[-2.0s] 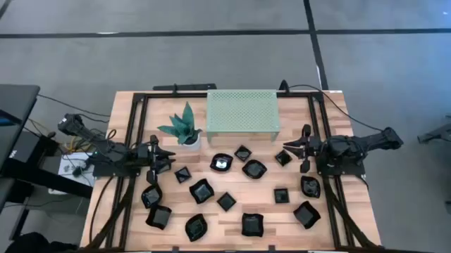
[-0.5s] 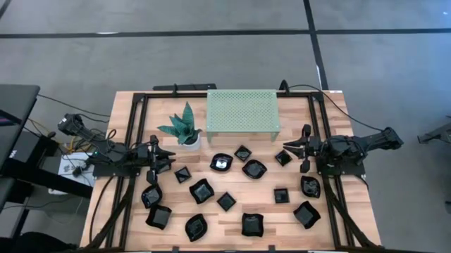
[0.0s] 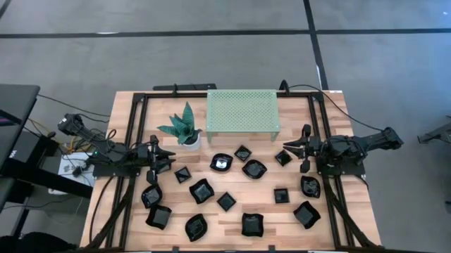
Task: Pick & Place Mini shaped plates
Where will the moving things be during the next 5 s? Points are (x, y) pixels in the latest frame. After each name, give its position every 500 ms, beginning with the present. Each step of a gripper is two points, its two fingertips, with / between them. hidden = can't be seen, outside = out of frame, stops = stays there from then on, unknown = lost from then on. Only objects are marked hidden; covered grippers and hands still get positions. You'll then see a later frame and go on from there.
robot's left gripper: (176, 155)/(176, 160) (176, 155)/(176, 160) (176, 155)/(176, 160) (176, 155)/(176, 160) (176, 155)/(176, 160) (176, 155)/(176, 160) (176, 155)/(176, 160) (176, 155)/(176, 160) (176, 155)/(176, 160) (171, 147)/(171, 152) (179, 154)/(179, 159)

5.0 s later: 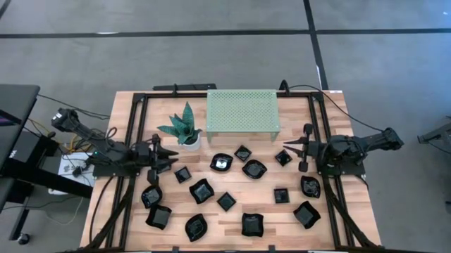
black leaf-shaped plate: (254, 169) (254, 169) (254, 169) (254, 169) (254, 169) (254, 169) (259, 150) (264, 130) (267, 117) (268, 112) (268, 112)
robot's left gripper: (179, 154)/(179, 159) (180, 146)/(181, 151) (179, 145)/(180, 151) (180, 146)/(181, 151) (184, 149)/(185, 155) stops
robot's right gripper: (283, 145)/(283, 143) (288, 141)/(288, 139) (293, 149)/(291, 143) (259, 175)/(256, 164) (251, 185)/(250, 176) (252, 183)/(252, 175) (253, 177)/(253, 176) (262, 143)/(262, 143) (267, 118)/(267, 117) (263, 120)/(264, 117) (257, 134)/(258, 125)

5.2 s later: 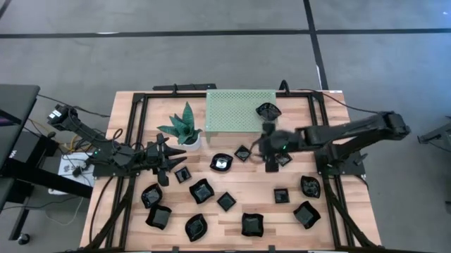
robot's right gripper: (252, 156)/(251, 146) (250, 162)/(248, 154) (246, 158)/(244, 153) (246, 155)/(246, 155) (246, 157)/(244, 152) (245, 156)/(244, 154) (246, 165)/(246, 165) (244, 141)/(244, 141) (240, 114)/(240, 114) (238, 115)/(238, 115) (241, 107)/(241, 107)

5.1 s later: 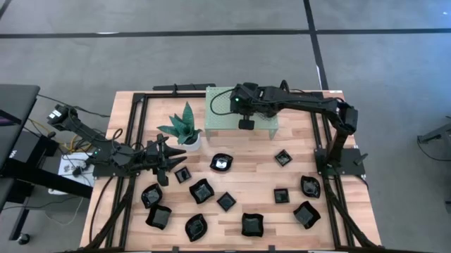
robot's left gripper: (187, 152)/(187, 157) (187, 152)/(187, 157) (187, 156)/(187, 161) (207, 164)/(208, 170) (215, 187)/(215, 192) (208, 195)/(209, 200) (209, 195)/(210, 199) (206, 200)/(207, 205) (206, 196)/(207, 201) (203, 195)/(205, 199) (206, 195)/(206, 196)
robot's right gripper: (241, 108)/(241, 108) (239, 110)/(240, 108) (239, 114)/(239, 107) (260, 134)/(260, 126) (253, 173)/(252, 167) (253, 177)/(252, 170) (272, 173)/(272, 167) stops

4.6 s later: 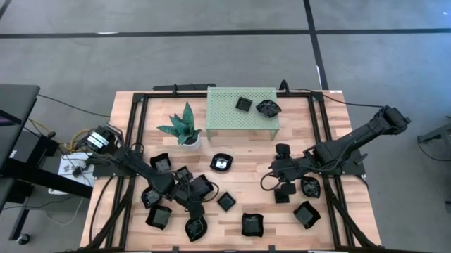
black wavy square plate: (201, 187) (211, 186) (220, 140) (224, 109) (222, 104) stops
robot's left gripper: (203, 195)/(205, 199) (211, 196)/(211, 196) (227, 155)/(227, 155) (222, 116)/(222, 117) (219, 111)/(219, 112) (221, 109)/(221, 114) (219, 146)/(218, 154) (167, 175)/(169, 181) (154, 170)/(157, 176) (160, 171)/(162, 176) (171, 178)/(171, 178)

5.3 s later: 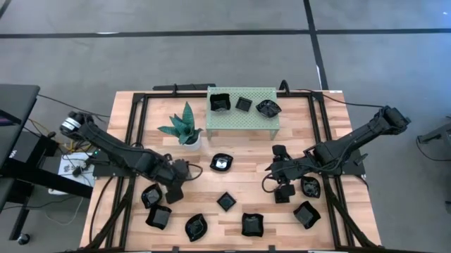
black wavy square plate: (178, 169) (215, 160) (218, 119) (220, 96) (219, 97) stops
robot's left gripper: (180, 182)/(180, 182) (210, 168)/(210, 168) (216, 108)/(216, 108) (220, 106)/(220, 107) (218, 106)/(218, 106) (217, 104)/(218, 106) (225, 114)/(227, 120) (210, 172)/(210, 179) (168, 201)/(173, 205) (165, 213)/(170, 215) (166, 216)/(171, 219)

